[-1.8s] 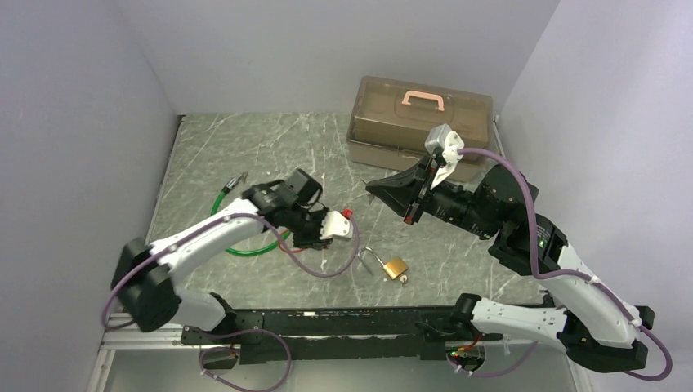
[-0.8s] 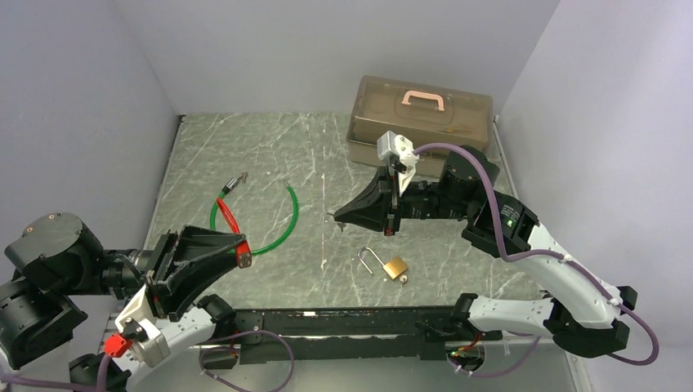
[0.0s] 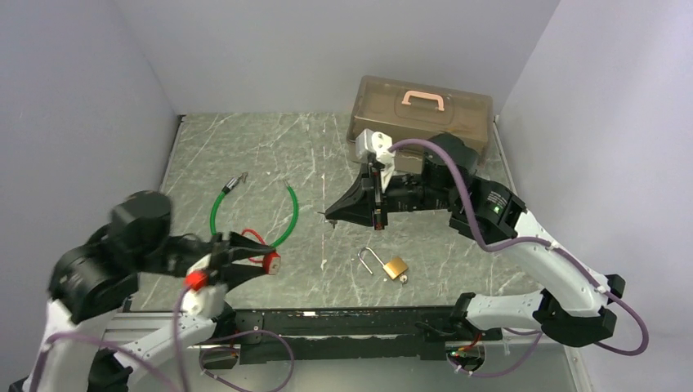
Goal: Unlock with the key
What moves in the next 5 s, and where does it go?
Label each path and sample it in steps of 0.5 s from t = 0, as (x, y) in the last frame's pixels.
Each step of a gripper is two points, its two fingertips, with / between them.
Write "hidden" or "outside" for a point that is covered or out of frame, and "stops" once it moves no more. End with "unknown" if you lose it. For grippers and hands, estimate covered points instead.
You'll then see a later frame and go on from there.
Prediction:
red cable padlock: (262, 251) (273, 276) (281, 291) stops
robot's left gripper: (275, 253)/(272, 267) (298, 282)/(293, 291) (306, 280)/(301, 287) stops
robot's right gripper: (326, 212)/(326, 212) (327, 259)/(327, 259) (331, 270)/(331, 270) (330, 273)/(330, 273) (326, 278)/(326, 277) (323, 277)/(323, 277) (320, 276)/(320, 275) stops

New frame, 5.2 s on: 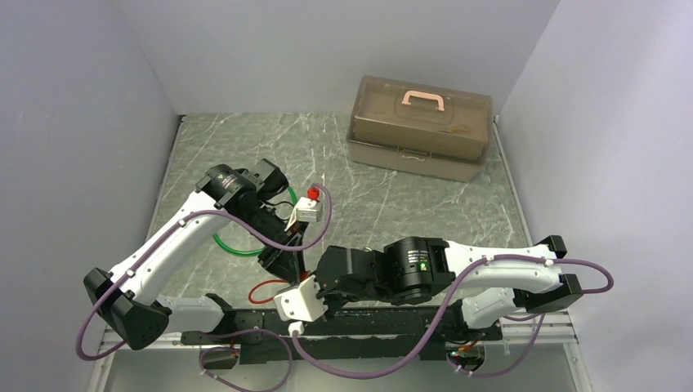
red cable padlock: (280, 288) (276, 286) (273, 285) (274, 275) (276, 263) (277, 252) (277, 252) stops
robot's left gripper: (304, 278)/(301, 284) (301, 277)/(299, 283) (298, 278)/(296, 284) (298, 267)/(296, 273) (302, 253)/(298, 261) (305, 251)/(300, 258) (306, 250)/(301, 257) (304, 252)/(298, 260) (304, 252)/(298, 259) (303, 251)/(297, 258) (300, 247)/(295, 254)
robot's right gripper: (316, 277)/(316, 277) (313, 278)/(313, 278) (309, 280)/(309, 280) (305, 280)/(305, 279) (313, 276)/(313, 276) (325, 263)/(325, 263) (320, 264)/(320, 263) (317, 263)/(317, 262) (316, 262)/(316, 261) stops

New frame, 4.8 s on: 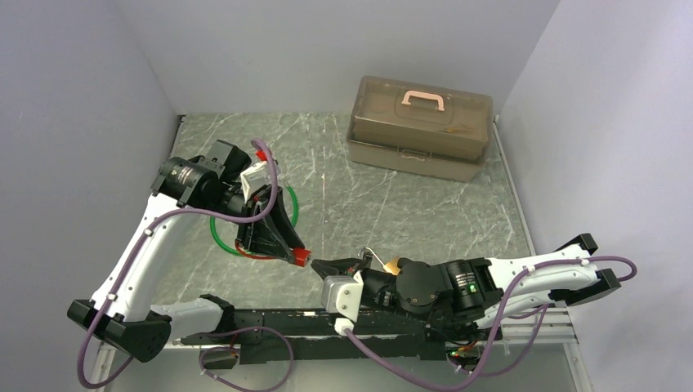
red cable padlock: (274, 251) (271, 246) (271, 237) (274, 239) (276, 242) (277, 245) (277, 246) (276, 246) (276, 245) stops
robot's left gripper: (301, 250)/(296, 257) (299, 243)/(294, 250) (298, 232)/(294, 239) (301, 234)/(297, 241) stops
robot's right gripper: (312, 263)/(312, 263) (309, 259)/(309, 259) (305, 263)/(305, 263) (321, 251)/(322, 251) (321, 256)/(321, 256) (318, 258)/(318, 257) (318, 255)/(318, 255) (316, 255)/(316, 255) (313, 253)/(313, 252) (311, 253)/(312, 253) (306, 256)/(307, 252)

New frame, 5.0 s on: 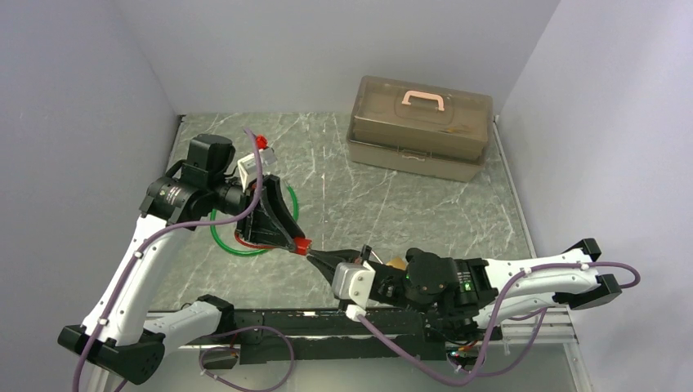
red cable padlock: (273, 241) (275, 238) (279, 232) (286, 236) (289, 271) (286, 276) (284, 281) stops
small silver key: (309, 251) (321, 279) (330, 298) stops
robot's left gripper: (302, 240)/(297, 246) (303, 237)/(298, 244) (302, 225)/(300, 228) (308, 223)/(306, 222) (309, 215)/(303, 216) (296, 124)/(290, 142) (249, 40)/(254, 84) (212, 6)/(227, 33) outside/(221, 21) (212, 120)/(241, 148) (234, 183)/(262, 200)
robot's right gripper: (306, 256)/(307, 252) (308, 272)/(311, 241) (327, 254)/(339, 223) (341, 303)/(351, 278) (331, 301)/(339, 282) (332, 297)/(339, 282) (335, 297)/(340, 285) (329, 296)/(332, 288) (328, 297)/(333, 286) (336, 300)/(340, 288) (334, 295)/(337, 287)

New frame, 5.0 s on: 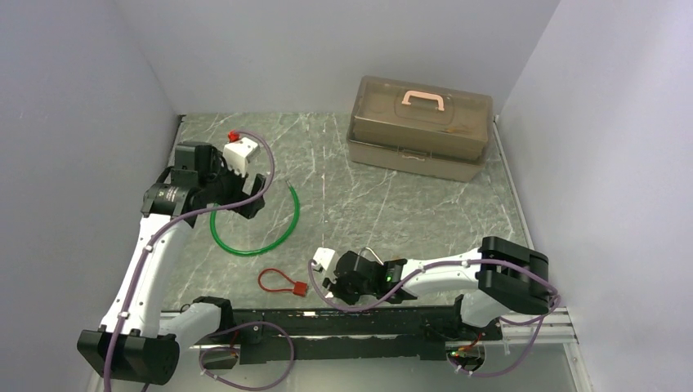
small silver key: (328, 297) (326, 286) (321, 271) (314, 257) (310, 254) (308, 253) (307, 253) stops
robot's left gripper: (236, 187)/(263, 203) (263, 207)/(281, 220) (298, 228)/(304, 248) (303, 241)/(304, 260) (306, 247)/(305, 262) (305, 250)/(306, 251) stops
robot's right gripper: (334, 294)/(336, 288) (335, 287)/(335, 286) (326, 270)/(326, 269) (319, 258)/(320, 257) (316, 254)/(317, 253) (314, 254)/(314, 253) (312, 260)/(318, 245) (317, 237)/(323, 222) (308, 252)/(310, 241) (304, 252)/(304, 249) (304, 254)/(304, 252)

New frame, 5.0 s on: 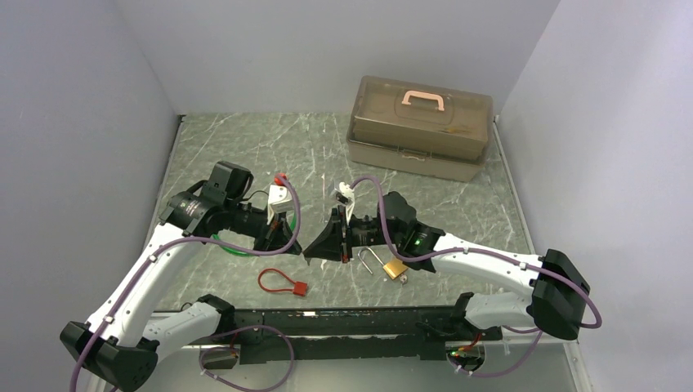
small silver key: (305, 259) (305, 258) (305, 258) (305, 258) (305, 258) (306, 256) (314, 258) (331, 257) (351, 249) (361, 243) (359, 242)
robot's left gripper: (301, 251)/(301, 251) (301, 251)/(301, 251) (300, 251)/(300, 251) (300, 251)/(300, 251) (300, 251)/(300, 251) (300, 250)/(300, 250) (299, 232)/(299, 262) (291, 263)/(290, 293) (295, 270)/(288, 301) (302, 270)/(294, 296) (304, 284)/(300, 294)
robot's right gripper: (304, 253)/(304, 252) (304, 255)/(304, 255) (311, 250)/(313, 238) (304, 251)/(305, 245) (302, 251)/(302, 251) (302, 251)/(302, 251) (314, 251)/(314, 251) (331, 254)/(331, 254) (357, 243)/(357, 243) (361, 237)/(361, 237) (360, 237)/(360, 237)

